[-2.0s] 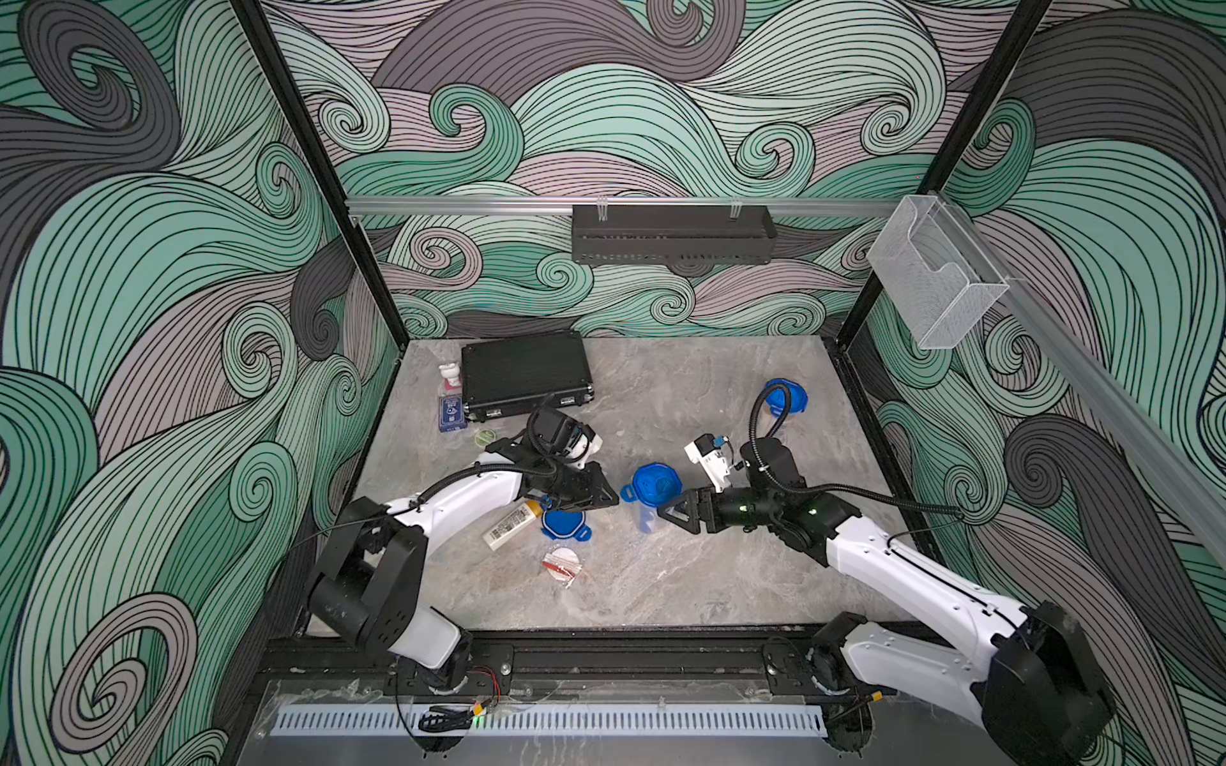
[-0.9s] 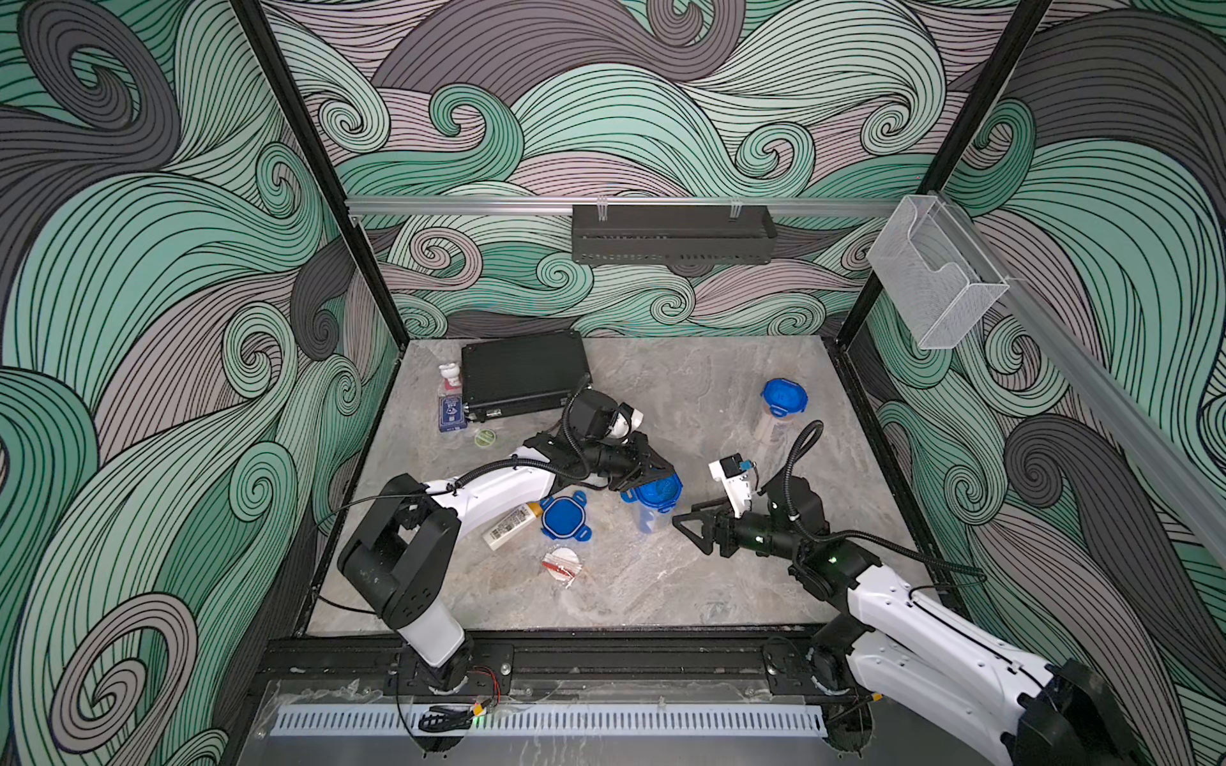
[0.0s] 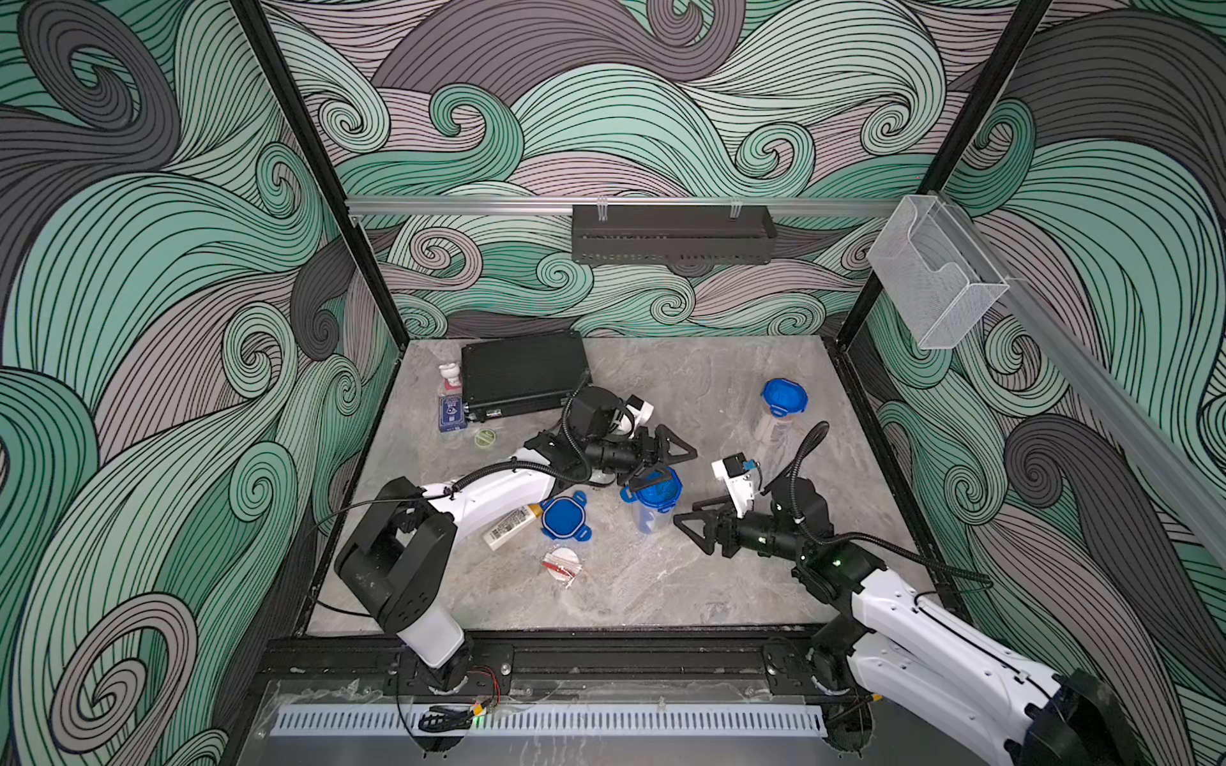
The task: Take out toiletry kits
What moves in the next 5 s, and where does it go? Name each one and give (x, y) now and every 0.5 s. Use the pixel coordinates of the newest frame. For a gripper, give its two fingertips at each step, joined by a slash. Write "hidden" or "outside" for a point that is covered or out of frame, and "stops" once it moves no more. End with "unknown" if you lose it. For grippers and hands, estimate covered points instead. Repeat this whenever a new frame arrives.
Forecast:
robot's left gripper: (671, 475)/(695, 455) (678, 480)/(700, 458) (679, 480)/(703, 457) (680, 480)/(702, 456) (680, 479)/(702, 455) (681, 479)/(702, 454) (682, 478)/(702, 454) (682, 478)/(701, 455) (683, 478)/(702, 454) (676, 463)/(707, 441) (606, 472)/(636, 461)
robot's right gripper: (674, 520)/(692, 508) (674, 520)/(693, 507) (674, 520)/(694, 507) (669, 529)/(682, 508) (651, 536)/(664, 512) (646, 540)/(660, 512) (645, 546)/(657, 515) (644, 552)/(654, 519) (646, 563)/(650, 523) (652, 568)/(652, 523) (689, 484)/(713, 467)

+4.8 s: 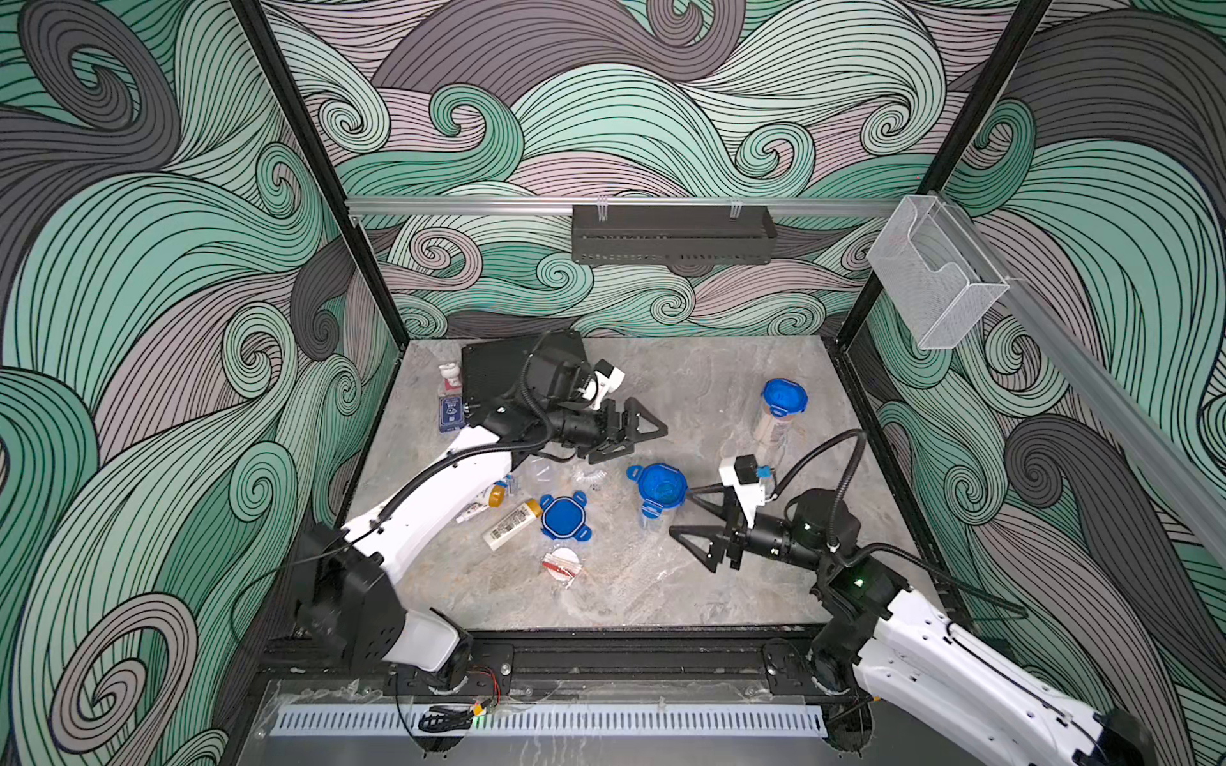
robot's left gripper: (635, 449)/(666, 432) (594, 532)/(615, 525) (616, 542)/(636, 535) (625, 528)/(648, 519) (614, 531)/(639, 522) (609, 521)/(636, 511) (597, 519)/(626, 511) (601, 482)/(632, 463) (662, 473)/(690, 440) (671, 478)/(698, 447) (674, 480)/(697, 451)
robot's right gripper: (669, 529)/(684, 495) (678, 478)/(703, 474) (665, 487)/(685, 483) (658, 499)/(678, 493) (653, 513)/(672, 503) (651, 522)/(671, 512) (655, 526)/(675, 514) (677, 528)/(700, 510) (693, 524)/(718, 504) stops

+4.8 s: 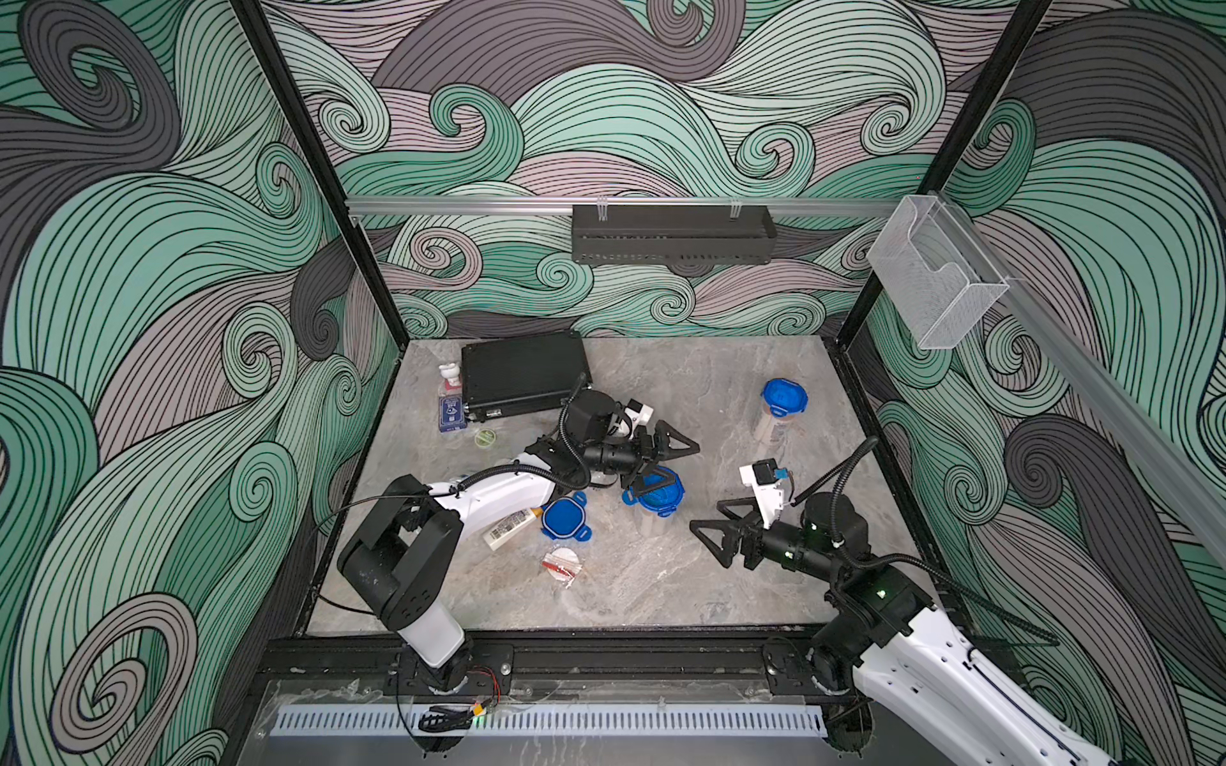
robot's right gripper: (690, 525)/(716, 507) (674, 531)/(693, 513) (662, 531)/(678, 510) (654, 537)/(668, 514) (653, 540)/(665, 515) (649, 545)/(661, 517) (650, 553)/(658, 521) (650, 562)/(654, 527) (650, 562)/(652, 525) (646, 571)/(659, 528) (639, 569)/(655, 527)

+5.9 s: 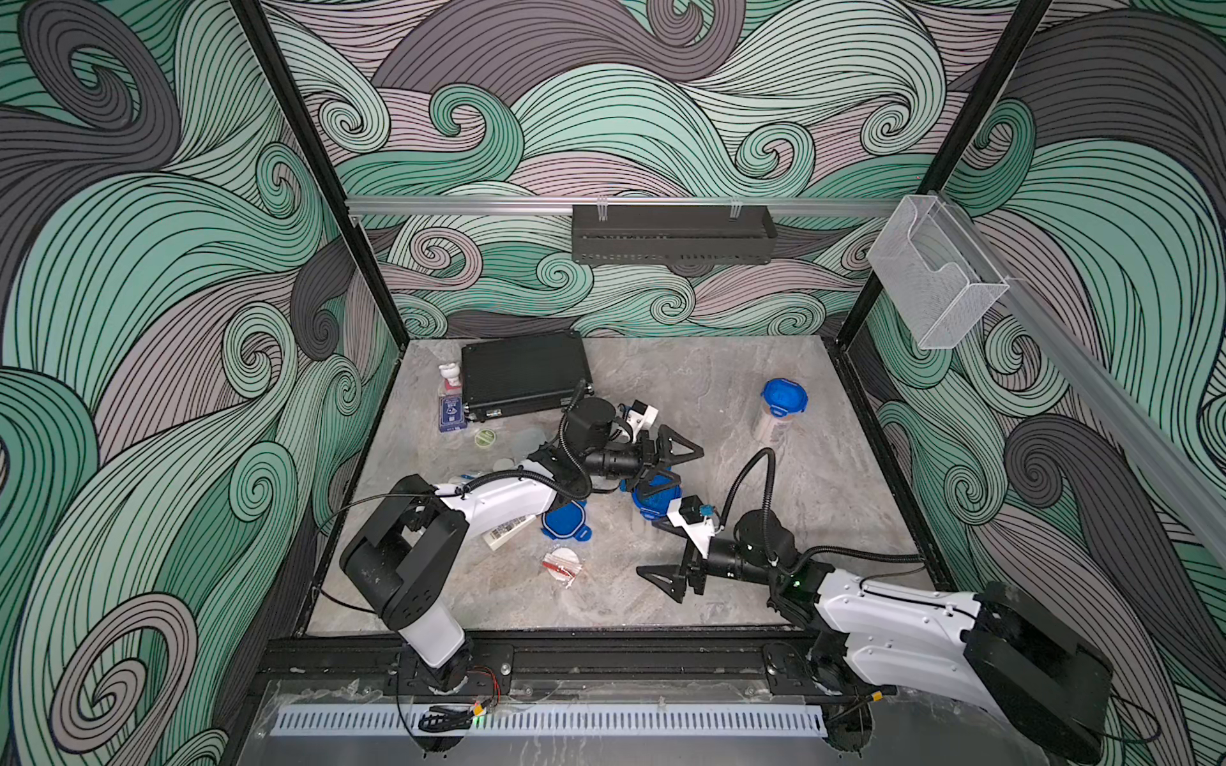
blue clip-on lid: (655, 496) (655, 500) (655, 500) (655, 494) (654, 493) (657, 494) (657, 494) (657, 494) (660, 495) (702, 521) (753, 555)
robot's left gripper: (679, 484)/(701, 457) (680, 484)/(703, 458) (677, 488)/(707, 463) (649, 460)/(683, 440) (524, 483)/(560, 459) (476, 494)/(523, 477) stops
robot's right gripper: (636, 571)/(650, 525) (637, 586)/(642, 532) (645, 593)/(648, 535) (651, 583)/(657, 529) (628, 489)/(654, 450) (606, 496)/(627, 462) (621, 497)/(637, 463) (623, 488)/(633, 467) (625, 482)/(633, 464) (669, 476)/(680, 460) (713, 497)/(745, 484)

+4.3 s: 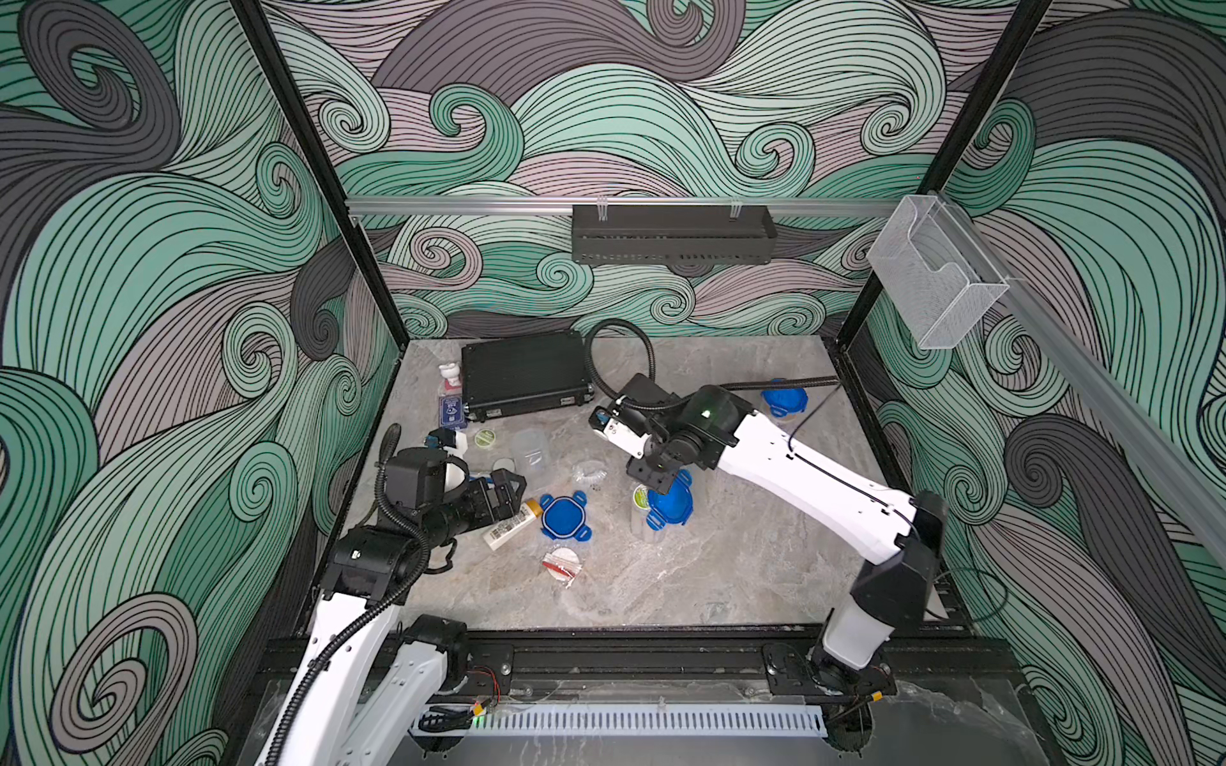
blue clip-on lid: (669, 498) (753, 555) (753, 555) (753, 555) (753, 553) (743, 545) stops
small green-capped bottle: (644, 498) (644, 498) (644, 498) (644, 498) (644, 498) (644, 498) (644, 498) (644, 498) (644, 498) (642, 493) (649, 466)
white and red soap packet: hidden (661, 500) (661, 500) (661, 500) (661, 500) (661, 500) (661, 500) (661, 500) (661, 500) (659, 498) (662, 475)
robot's right gripper: (642, 471)/(652, 453) (700, 485)/(723, 468) (728, 526)/(759, 527) (712, 530)/(738, 536) (715, 532)/(742, 539) (696, 509)/(725, 516) (672, 539)/(696, 520) (655, 542)/(679, 509) (646, 538)/(668, 506) (637, 523)/(654, 499) (635, 509)/(653, 487)

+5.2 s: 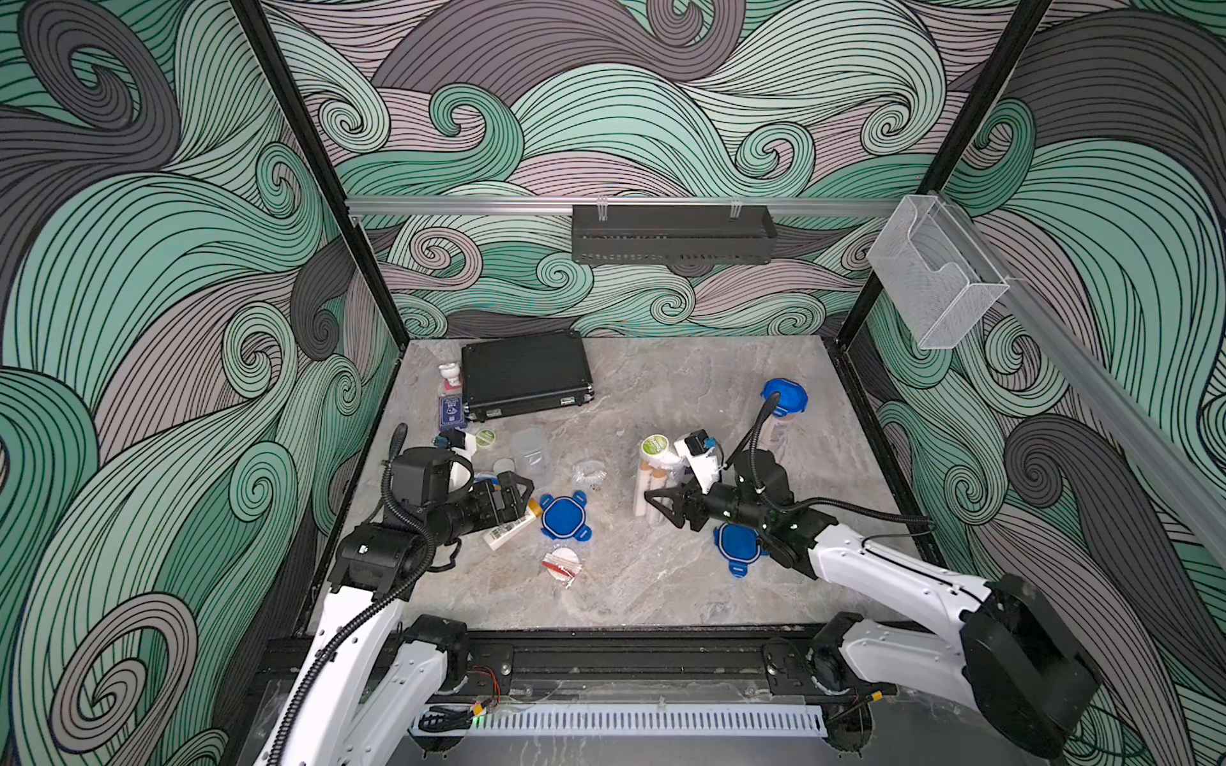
clear plastic container: (657, 477) (644, 480) (632, 468) (626, 452) (626, 445) (626, 442) (633, 439) (647, 441) (647, 443) (643, 439) (621, 410)
small green-capped bottle: (653, 450) (644, 455) (644, 443) (653, 427) (660, 420) (661, 421) hidden (688, 423) stops
white and red soap packet: (665, 462) (649, 466) (638, 454) (633, 437) (634, 431) (635, 431) (643, 440) (657, 458) stops
blue and white toothpaste tube: (651, 486) (640, 490) (628, 477) (624, 462) (623, 455) (622, 452) (623, 447) (626, 445) (626, 447) (624, 436) (611, 416)
robot's left gripper: (486, 499)/(531, 485) (496, 498)/(540, 485) (547, 481)/(589, 483) (573, 473)/(617, 488) (591, 458)/(628, 472) (599, 459)/(628, 469) (601, 449)/(632, 457) (620, 439)/(652, 446) (615, 440)/(648, 449) (617, 431)/(649, 444) (584, 421)/(606, 417)
robot's right gripper: (646, 496)/(663, 479) (637, 488)/(653, 495) (620, 449)/(629, 470) (616, 442)/(621, 467) (617, 441)/(621, 467) (621, 438)/(624, 465) (652, 421)/(654, 458) (689, 441)/(700, 473) (693, 463)/(711, 488) (694, 466)/(710, 480) (694, 461)/(703, 454)

